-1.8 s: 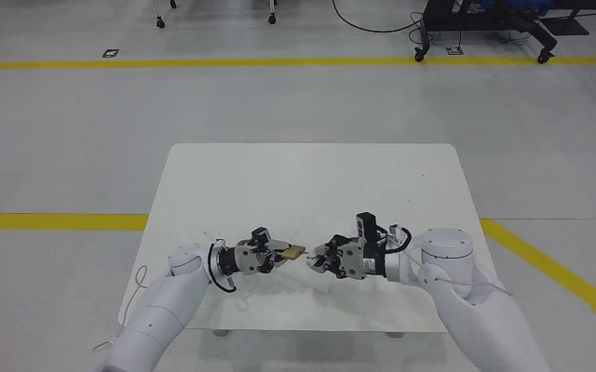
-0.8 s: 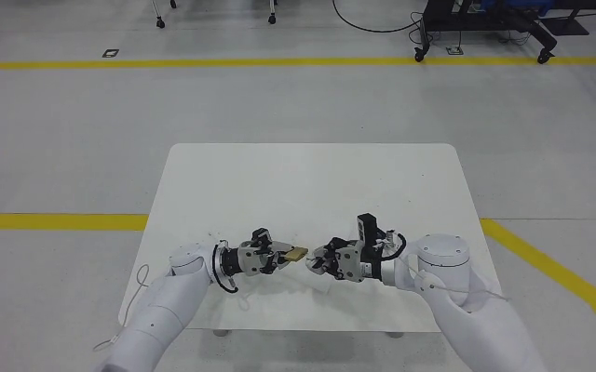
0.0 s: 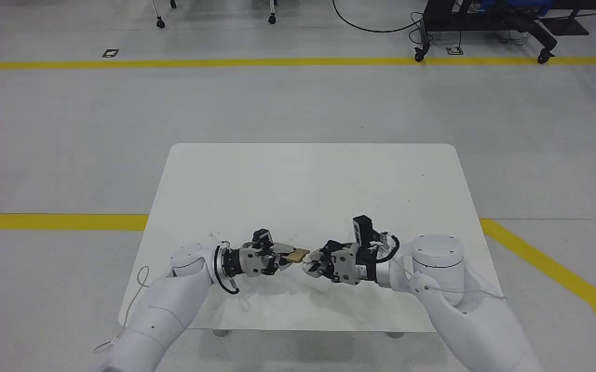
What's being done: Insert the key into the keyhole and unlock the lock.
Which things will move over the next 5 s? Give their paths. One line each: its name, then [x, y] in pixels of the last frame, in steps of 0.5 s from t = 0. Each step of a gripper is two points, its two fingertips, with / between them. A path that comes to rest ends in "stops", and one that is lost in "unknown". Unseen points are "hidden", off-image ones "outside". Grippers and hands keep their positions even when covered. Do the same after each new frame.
brass padlock: [292, 256] [289, 253] [286, 250] [287, 251] [286, 250] [279, 239] [272, 228] [276, 232] [270, 229] [280, 232] [282, 234]
small silver key: [307, 257] [304, 254] [302, 251] [302, 253] [301, 252] [293, 241] [287, 229] [293, 232] [287, 227] [296, 232] [298, 234]
robot's left gripper: [296, 252]/[296, 252] [294, 251]/[294, 250] [289, 246]/[289, 245] [290, 247]/[290, 246] [290, 247]/[290, 246] [278, 228]/[277, 228] [272, 223]/[272, 223] [275, 228]/[275, 228] [269, 225]/[269, 225] [279, 227]/[278, 227] [284, 231]/[284, 231]
robot's right gripper: [303, 258]/[303, 258] [304, 237]/[310, 276] [310, 252]/[310, 253] [307, 252]/[308, 252] [304, 250]/[305, 251] [308, 233]/[309, 257] [315, 210]/[315, 271] [305, 216]/[306, 245] [307, 201]/[309, 264] [301, 215]/[302, 253] [301, 224]/[301, 241]

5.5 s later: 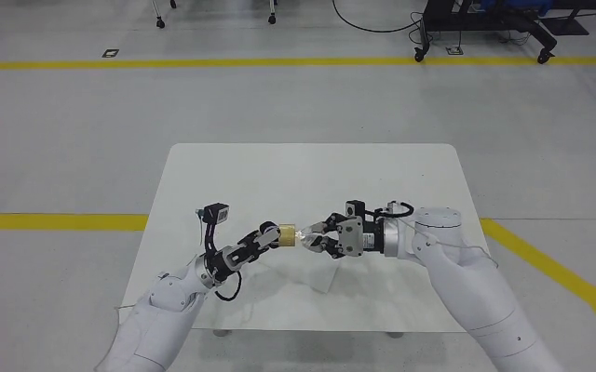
brass padlock: [281, 235] [277, 232] [279, 237] [281, 242] [282, 242] [281, 241] [279, 240] [277, 239] [289, 250] [285, 250] [277, 252]
small silver key: [297, 234] [292, 232] [295, 238] [298, 245] [299, 245] [297, 242] [294, 239] [291, 236] [300, 250] [294, 246] [289, 246]
robot's left gripper: [280, 230]/[280, 230] [276, 228]/[276, 228] [276, 233]/[276, 233] [281, 236]/[281, 236] [282, 236]/[281, 236] [286, 241]/[285, 241] [277, 238]/[277, 239] [275, 235]/[276, 235] [291, 247]/[291, 248] [282, 234]/[299, 246] [213, 207]/[253, 226]
robot's right gripper: [301, 233]/[301, 235] [301, 222]/[302, 246] [297, 228]/[299, 247] [298, 239]/[299, 245] [301, 244]/[301, 244] [299, 244]/[299, 244] [298, 244]/[298, 245] [306, 226]/[310, 250] [312, 202]/[322, 271] stops

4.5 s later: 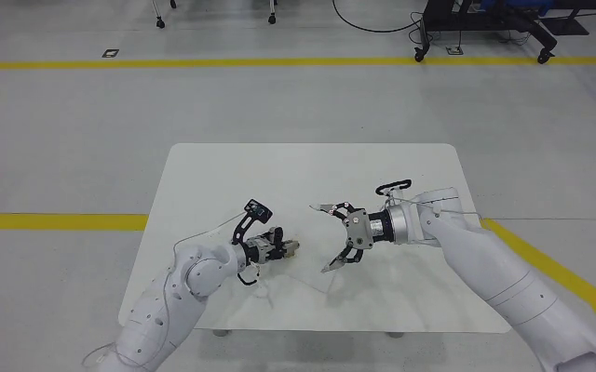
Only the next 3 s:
robot's left gripper: [282, 234]/[299, 246] [213, 207]/[253, 226] [149, 195]/[202, 213] stops
robot's right gripper: [312, 202]/[322, 271] [312, 202]/[322, 271] [312, 202]/[322, 271] [318, 195]/[324, 261] [435, 171]/[394, 213] [547, 189]/[492, 217] outside/[572, 234]

